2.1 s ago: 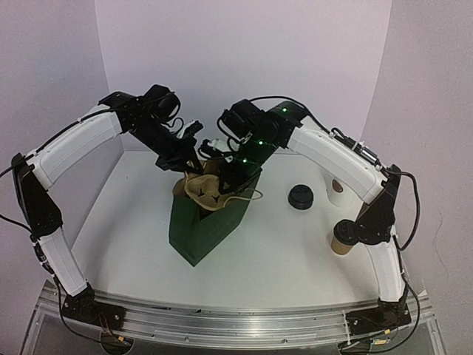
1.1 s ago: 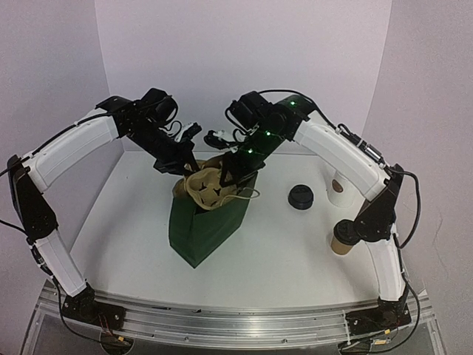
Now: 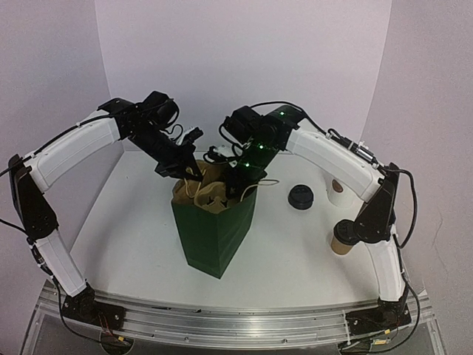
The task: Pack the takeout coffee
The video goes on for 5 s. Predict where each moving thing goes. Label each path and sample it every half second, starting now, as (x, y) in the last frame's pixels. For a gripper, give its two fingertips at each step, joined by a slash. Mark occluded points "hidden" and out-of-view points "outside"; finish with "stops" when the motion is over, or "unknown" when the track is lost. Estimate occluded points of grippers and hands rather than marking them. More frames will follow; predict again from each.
green paper bag: (214, 215) (217, 215) (218, 214) (220, 213) (222, 211) (225, 207) (226, 208) (227, 210) (227, 209) stops
brown pulp cup carrier: (217, 199) (217, 199) (217, 200) (219, 203) (222, 210) hidden hidden hidden hidden hidden hidden
robot's left gripper: (202, 179)/(202, 179) (204, 179)/(204, 179) (206, 178)/(206, 178) (205, 176)/(205, 176) (203, 175)/(204, 175) (204, 162)/(204, 162) (206, 164)/(206, 164) (209, 167)/(210, 167) stops
robot's right gripper: (230, 195)/(231, 195) (232, 193)/(232, 193) (227, 193)/(228, 193) (229, 201)/(230, 201) (232, 206)/(232, 206) (238, 213)/(238, 213) (234, 214)/(234, 214) (238, 229)/(238, 228) (236, 233)/(236, 232) (232, 239)/(240, 230) (224, 227)/(240, 212)

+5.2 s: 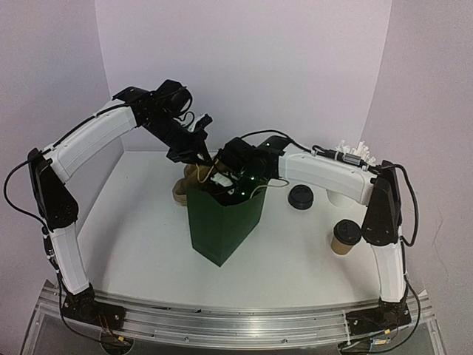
green paper bag: (225, 206) (227, 208) (232, 207) (236, 207) (231, 205) (231, 202) (228, 197) (227, 194) (227, 194) (228, 194) (233, 194)
robot's left gripper: (211, 165)/(212, 165) (211, 165)/(212, 165) (209, 163)/(209, 163) (206, 163)/(206, 163) (209, 162)/(209, 162) (212, 159)/(213, 159) (213, 154)/(213, 154) (215, 150)/(215, 150) (217, 151)/(217, 151) (219, 152)/(220, 152) (223, 150)/(223, 150)
robot's right gripper: (223, 224)/(240, 208) (223, 224)/(242, 206) (227, 221)/(246, 202) (233, 223)/(253, 203) (223, 194)/(245, 175) (224, 170)/(250, 152) (279, 142)/(308, 133) (341, 181)/(370, 187) (347, 210)/(373, 223) (339, 213)/(364, 229) (336, 216)/(362, 231)

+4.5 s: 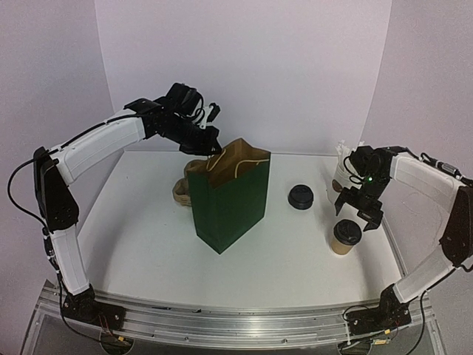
robot's right gripper: (338, 214)/(364, 229) (336, 217)/(362, 232) (336, 219)/(362, 233) (337, 224)/(362, 237) (339, 225)/(361, 237) (339, 225)/(360, 237) (337, 225)/(360, 237) stops

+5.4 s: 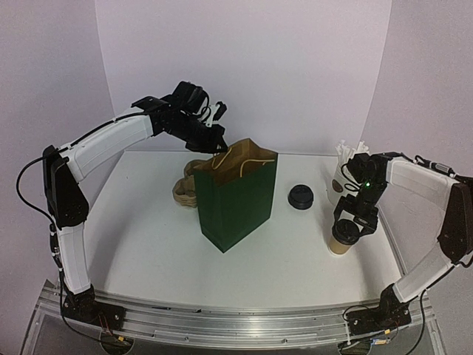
green paper bag: (235, 194) (235, 194) (236, 194) (239, 191) (247, 188) (252, 187) (253, 188) (255, 189) (254, 190) stops
brown coffee cup with black lid: (344, 237) (343, 236) (342, 223) (340, 186) (331, 145) (304, 121) (276, 135) (265, 150) (260, 160) (256, 162) (254, 161)
robot's left gripper: (226, 150)/(226, 150) (226, 150)/(226, 150) (226, 150)/(226, 150) (228, 144)/(228, 144) (241, 141)/(241, 141) (244, 141)/(245, 141) (245, 141)/(245, 141) (249, 139)/(249, 139) (251, 143)/(251, 143) stops
robot's right gripper: (336, 223)/(359, 235) (337, 224)/(358, 234) (336, 211)/(357, 221) (336, 170)/(357, 182) (330, 130)/(350, 144) (300, 108)/(318, 123) (275, 121)/(294, 136) (267, 138)/(287, 150) (261, 149)/(282, 159) (252, 151)/(274, 160) (252, 150)/(274, 158)

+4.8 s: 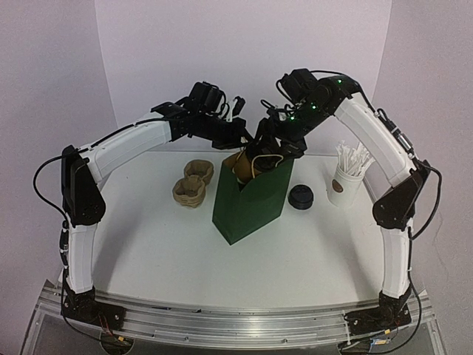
green paper bag: (251, 189) (250, 189) (250, 189) (250, 189) (251, 190) (255, 194) (257, 199) (257, 201) (256, 202) stops
brown coffee cup with black lid: (254, 162) (253, 160) (253, 159) (255, 165) (257, 174) (259, 180) hidden hidden hidden hidden hidden
robot's left gripper: (252, 143)/(253, 143) (252, 143)/(252, 143) (252, 144)/(252, 144) (253, 144)/(253, 144) (253, 148)/(254, 148) (245, 140)/(245, 140) (242, 143)/(243, 143) (244, 143)/(244, 143) (243, 146)/(243, 146) (240, 147)/(240, 147) (238, 148)/(238, 148)
robot's right gripper: (252, 151)/(274, 159) (252, 148)/(274, 157) (253, 146)/(274, 155) (252, 158)/(274, 163) (247, 170)/(270, 172) (252, 194)/(276, 191) (250, 194)/(273, 189) (244, 202)/(266, 195) (237, 213)/(259, 204) (234, 216)/(255, 208) (234, 226)/(255, 218)

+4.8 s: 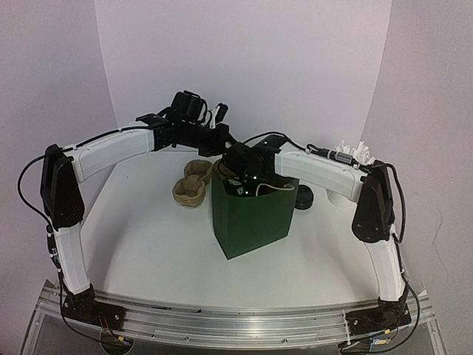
green paper bag: (253, 204) (253, 204) (251, 203) (249, 203) (248, 203) (247, 202) stops
robot's right gripper: (234, 226)/(255, 218) (234, 227)/(255, 219) (231, 229)/(252, 219) (230, 229)/(251, 219) (228, 228)/(251, 218) (227, 228)/(250, 218) (223, 225)/(250, 214) (224, 221)/(251, 209) (224, 206)/(253, 195) (228, 193)/(258, 184) (241, 165)/(272, 161)

